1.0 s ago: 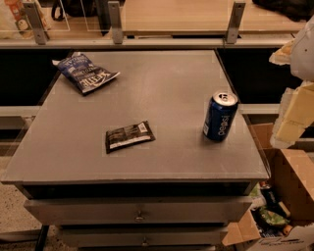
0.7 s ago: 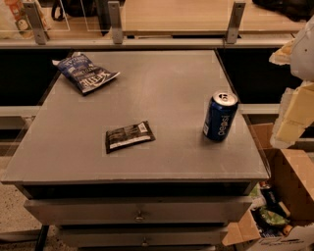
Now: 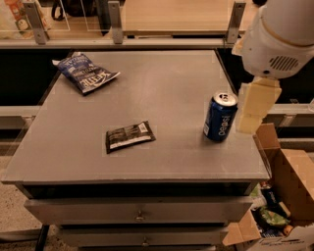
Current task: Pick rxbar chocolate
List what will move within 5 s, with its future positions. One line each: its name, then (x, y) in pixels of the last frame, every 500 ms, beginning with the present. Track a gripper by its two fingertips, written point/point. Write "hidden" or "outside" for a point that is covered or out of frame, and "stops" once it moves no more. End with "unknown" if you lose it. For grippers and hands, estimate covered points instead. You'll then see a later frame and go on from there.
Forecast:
robot gripper: (244, 134)/(234, 52) (208, 131)/(197, 57) (181, 137)/(170, 69) (170, 150)/(157, 85) (160, 159)/(146, 97) (154, 162)/(139, 105) (148, 156)/(136, 115) (143, 151)/(134, 123) (140, 150)/(132, 125) (140, 152)/(133, 127) (139, 151)/(133, 129)

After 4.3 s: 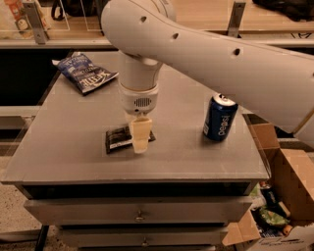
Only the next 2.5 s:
black rxbar chocolate bar: (130, 137) (130, 139) (130, 142) (131, 139) (137, 126) (141, 117)
robot gripper: (140, 152)/(133, 126) (140, 151)/(133, 129) (139, 150)/(133, 131) (140, 145)/(136, 128) (147, 133)/(142, 115) (151, 125)/(147, 106)

